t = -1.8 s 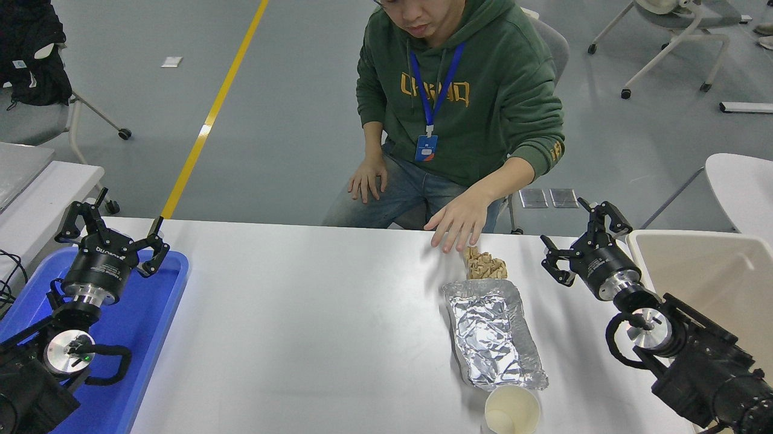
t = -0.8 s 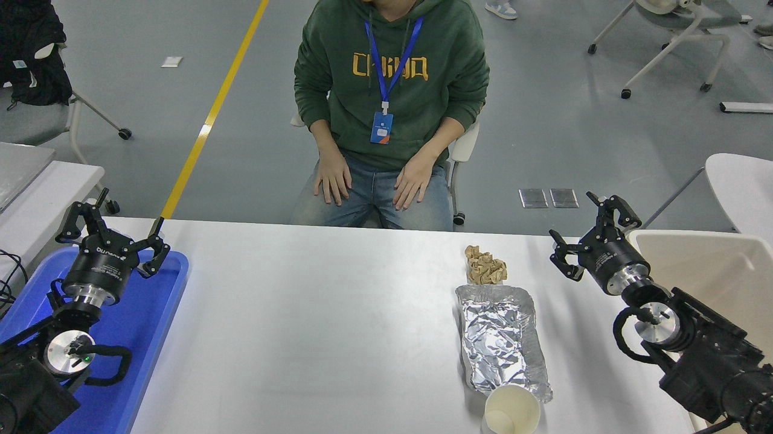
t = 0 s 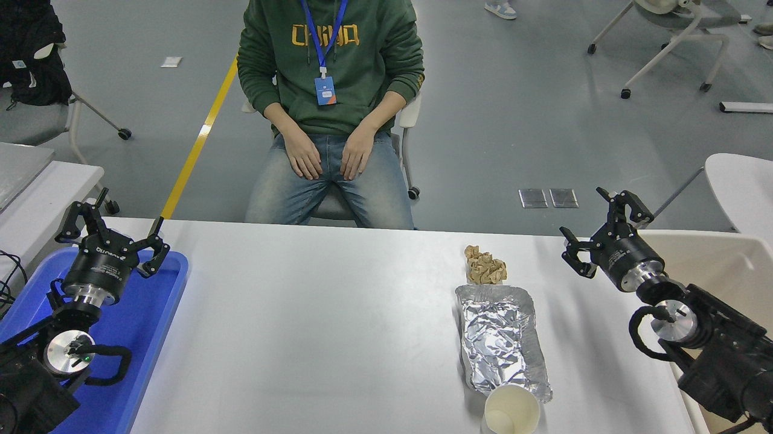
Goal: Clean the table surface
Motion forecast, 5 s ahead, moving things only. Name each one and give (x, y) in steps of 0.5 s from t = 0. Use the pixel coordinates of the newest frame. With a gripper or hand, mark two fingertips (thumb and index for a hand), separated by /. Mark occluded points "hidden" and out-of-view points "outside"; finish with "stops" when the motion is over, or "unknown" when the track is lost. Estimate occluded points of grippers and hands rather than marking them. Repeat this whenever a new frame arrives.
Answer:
left hand: (319, 163)/(321, 172) (278, 147)/(282, 157) (239, 138)/(245, 147) (206, 132)/(213, 141) (199, 139)/(205, 150) (201, 148)/(206, 159) (205, 144)/(210, 155) stops
right hand: (343, 163)/(342, 174) (301, 144)/(300, 153) (262, 133)/(272, 143) (231, 127)/(249, 137) (227, 143)/(247, 152) (211, 156)/(225, 168) (206, 147)/(213, 159) stops
robot's right gripper: (600, 188)/(566, 224) (584, 193)/(567, 235) (581, 245)/(593, 282) (579, 318)/(609, 336) (577, 404)/(613, 404) (562, 410)/(603, 418) (539, 405)/(578, 422) (518, 409)/(558, 426) (500, 410)/(538, 426) (505, 414)/(511, 415) (520, 410)/(520, 410)

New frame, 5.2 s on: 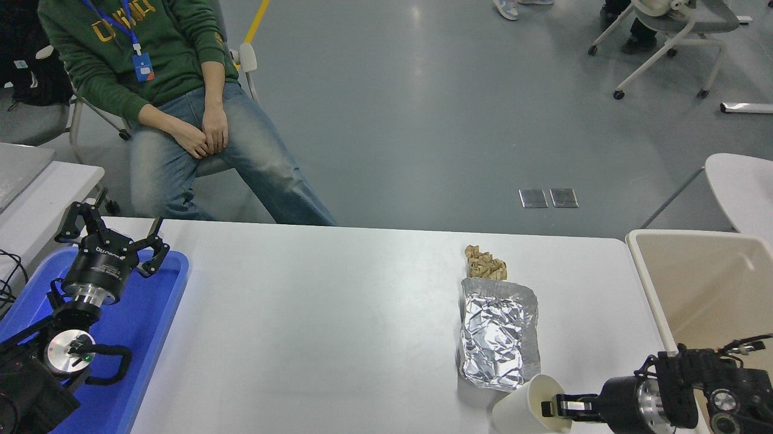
white paper cup: (531, 407) (607, 353) (717, 285) (754, 272) (772, 268) (771, 276) (758, 316) (737, 338) (725, 347) hidden hidden
left hand: (205, 142)/(210, 153) (64, 9)/(36, 2) (59, 1)/(43, 0) (164, 98)/(163, 103) (211, 141)/(216, 149) stops
robot's right gripper: (534, 409)/(534, 409) (615, 356)/(615, 356) (737, 288)/(737, 288) outside outside outside outside (743, 348)/(743, 348) (721, 338)/(750, 384) outside outside

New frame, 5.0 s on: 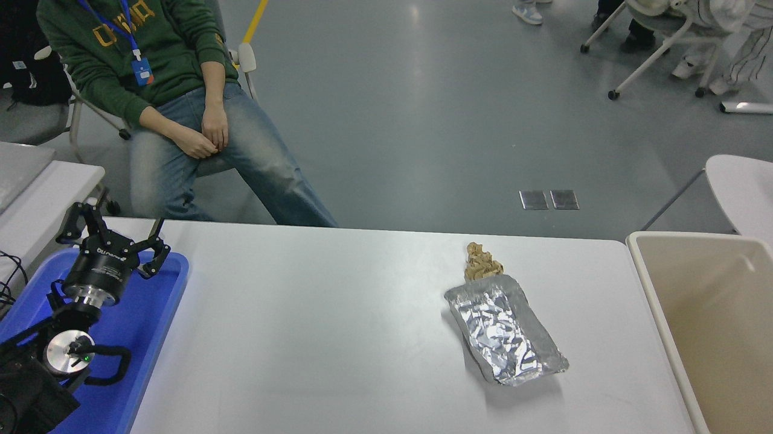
right hand: (204, 137)/(213, 148) (204, 137)/(213, 148) (204, 137)/(213, 148) (204, 137)/(213, 148) (204, 137)/(213, 148) (204, 137)/(213, 148) (203, 135)/(212, 147) (185, 79)/(193, 87) (161, 0)/(167, 0) (161, 0)/(167, 0) outside
robot's right gripper: outside (728, 229)/(734, 276) (617, 197)/(606, 244) (543, 199)/(521, 242) (541, 203)/(514, 242) (539, 205)/(512, 243) (527, 197)/(520, 240) (523, 240)/(551, 265) (527, 316)/(564, 317) (513, 325)/(551, 322) (506, 328)/(543, 324)

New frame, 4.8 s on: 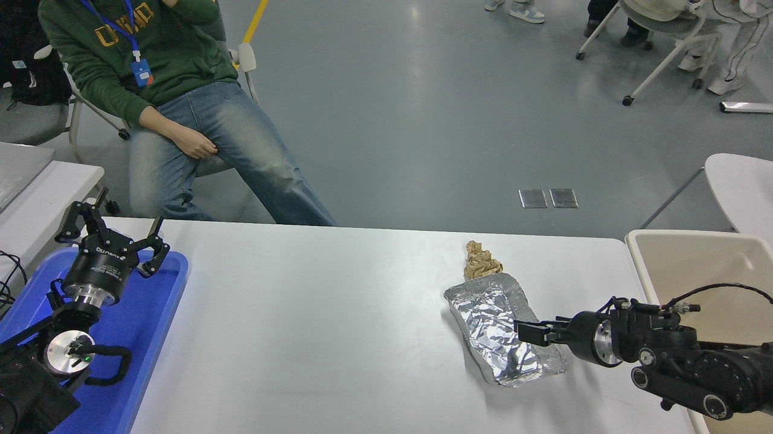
aluminum foil tray: (504, 330) (504, 330) (512, 318) (536, 295) (603, 258) (687, 217) (730, 204) (765, 193) (767, 206) (746, 274) (722, 328)
crumpled brown paper: (483, 263) (483, 263) (487, 249) (490, 237) stops
left hand: (211, 142)/(217, 151) (211, 142)/(217, 151) (211, 142)/(217, 151) (211, 142)/(217, 151) (211, 142)/(217, 151) (213, 139)/(219, 146) (217, 144)/(223, 152) (223, 150)/(229, 158) (266, 165)/(272, 176) (288, 176)/(293, 186) (297, 169)/(302, 179)
right hand: outside outside outside outside outside outside outside (227, 8)/(225, 0) (243, 0)/(233, 0) (268, 0)/(259, 0) (313, 0)/(319, 0)
robot's right gripper: (511, 326)/(549, 322) (507, 326)/(534, 324) (522, 328)/(522, 328) (546, 309)/(546, 309) (625, 265)/(625, 265) (710, 229)/(710, 229) outside outside outside outside (743, 322)/outside

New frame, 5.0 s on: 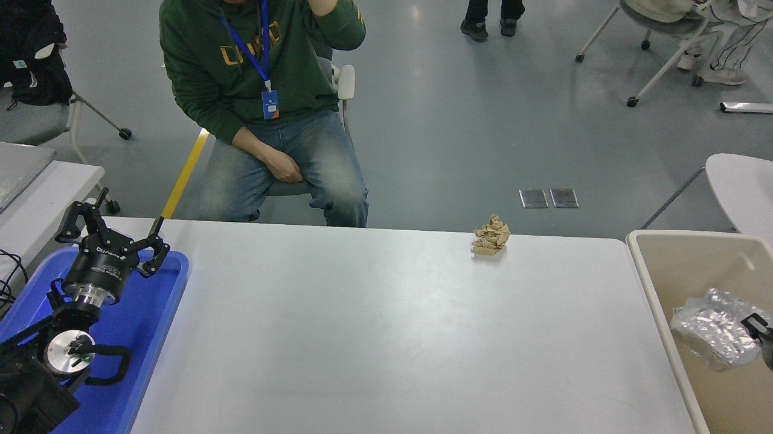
crumpled brown paper: (490, 237) (490, 237) (490, 237) (490, 237) (490, 237) (490, 237) (490, 237) (490, 237) (520, 289) stops
left hand: (297, 169)/(302, 178) (300, 158)/(304, 168) (302, 155)/(305, 165) (303, 156)/(307, 167) (303, 154)/(307, 165) (303, 155)/(307, 166) (307, 158)/(309, 169) (308, 159)/(310, 170) (308, 159)/(310, 170) (305, 156)/(308, 167) (300, 152)/(301, 163)
right hand: (314, 0)/(320, 0) (342, 0)/(352, 0) (336, 86)/(346, 93) (312, 185)/(318, 200) (317, 183)/(321, 198) (392, 193)/(374, 206) (466, 208)/(461, 220) (501, 193)/(501, 205) (417, 202)/(415, 215) (349, 192)/(351, 205) (287, 173)/(289, 183)
robot's right gripper: (743, 322)/outside (762, 311)/outside outside (709, 247)/(732, 294) (612, 243)/(629, 287) (545, 245)/(559, 286) (508, 240)/(519, 281) (500, 231)/(510, 272) (495, 225)/(505, 266) (515, 237)/(530, 277) (535, 264)/(559, 299)

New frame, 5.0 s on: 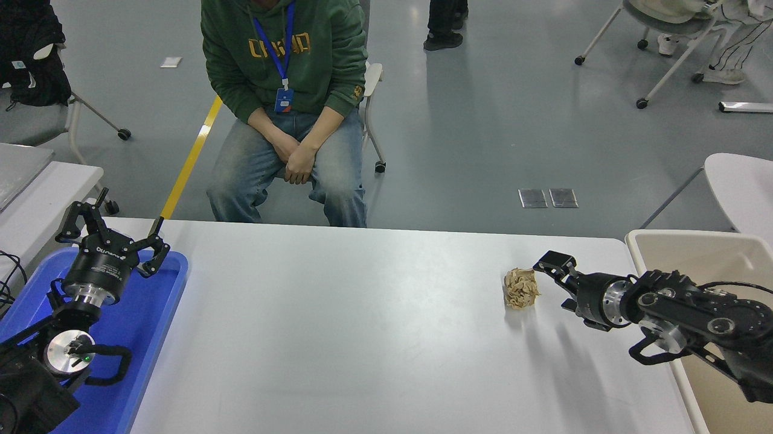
crumpled brown paper: (521, 288) (521, 288) (521, 288) (521, 286) (542, 282) (610, 271) (716, 262) (772, 259) hidden (744, 344) (730, 353)
left hand: (300, 152)/(301, 163) (300, 152)/(301, 163) (300, 152)/(301, 163) (300, 152)/(301, 163) (300, 152)/(301, 163) (300, 152)/(301, 163) (300, 152)/(301, 163) (299, 152)/(301, 163) (298, 151)/(300, 162) (300, 160)/(309, 174) (323, 184)/(329, 196)
right hand: (286, 172)/(287, 182) (286, 174)/(287, 183) (286, 174)/(287, 183) (286, 174)/(287, 183) (286, 174)/(287, 183) (286, 174)/(287, 183) (285, 174)/(286, 185) (285, 174)/(286, 185) (284, 173)/(284, 183) (274, 171)/(276, 180) (294, 197)/(295, 207)
robot's right gripper: (534, 264)/(559, 299) (513, 268)/(538, 301) (500, 274)/(523, 300) (506, 292)/(506, 292) (521, 291)/(521, 291) (604, 277)/(604, 277) (737, 270)/(737, 270) outside outside (764, 338)/(764, 338) (720, 324)/(752, 371)

